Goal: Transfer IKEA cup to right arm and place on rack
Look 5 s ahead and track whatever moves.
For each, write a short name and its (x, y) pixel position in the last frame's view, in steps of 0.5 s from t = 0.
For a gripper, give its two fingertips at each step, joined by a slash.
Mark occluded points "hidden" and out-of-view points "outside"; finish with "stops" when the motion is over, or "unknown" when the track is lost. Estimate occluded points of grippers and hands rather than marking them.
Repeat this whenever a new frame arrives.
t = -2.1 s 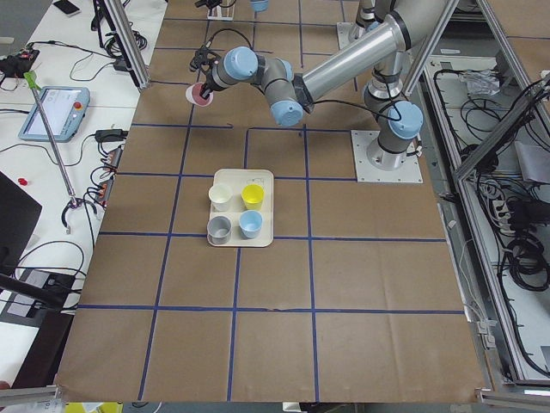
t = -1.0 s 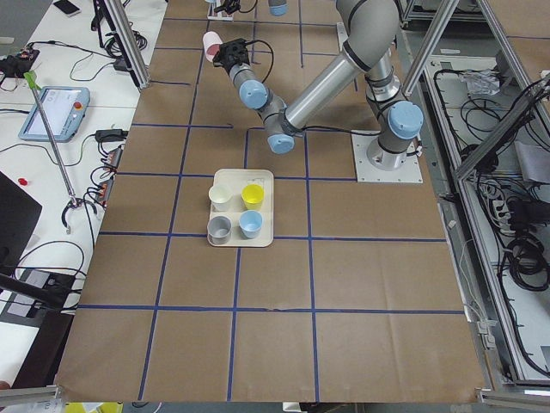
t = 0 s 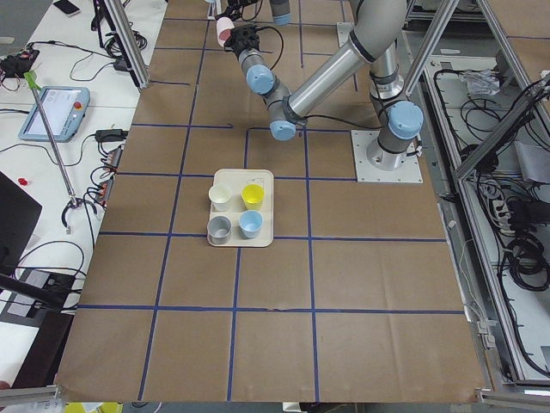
robot's left gripper: (236, 32)/(236, 32) (233, 34)/(234, 34) (233, 34)/(234, 34) (234, 35)/(235, 34) (236, 35)/(237, 34) (236, 35)/(237, 34) (236, 34)/(237, 34) (236, 34)/(237, 34) (236, 34)/(237, 34) (230, 33)/(241, 29) (219, 43)/(239, 31)
robot's right gripper: outside/(215, 17) (212, 6)/(220, 28) (213, 13)/(220, 35) (214, 15)/(221, 36) (215, 16)/(222, 38) (215, 18)/(222, 39) (216, 21)/(223, 43) (215, 24)/(222, 43) (214, 26)/(220, 41) stops

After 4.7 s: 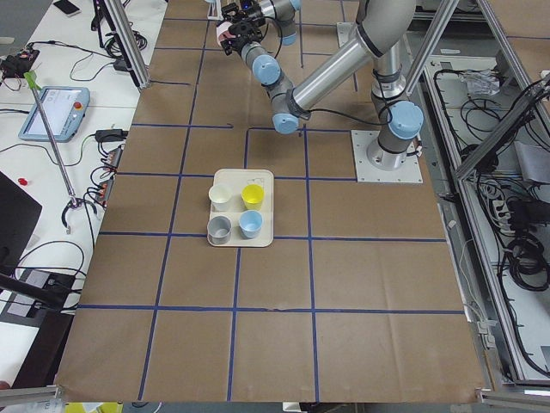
pink cup: (225, 34) (223, 31) (219, 25) (215, 18) (213, 11) (211, 5) hidden hidden hidden hidden hidden
robot's left gripper: (225, 36)/(243, 28) (216, 47)/(235, 34) (206, 65)/(223, 50) (200, 84)/(214, 64) (203, 108)/(210, 85) (207, 108)/(209, 85) (216, 95)/(216, 74) (238, 78)/(237, 59) (260, 70)/(258, 53) stops
robot's right gripper: (214, 25)/(218, 40) (212, 24)/(217, 38) (205, 13)/(209, 25) (203, 9)/(206, 19) (202, 5)/(203, 12) outside outside outside outside outside outside

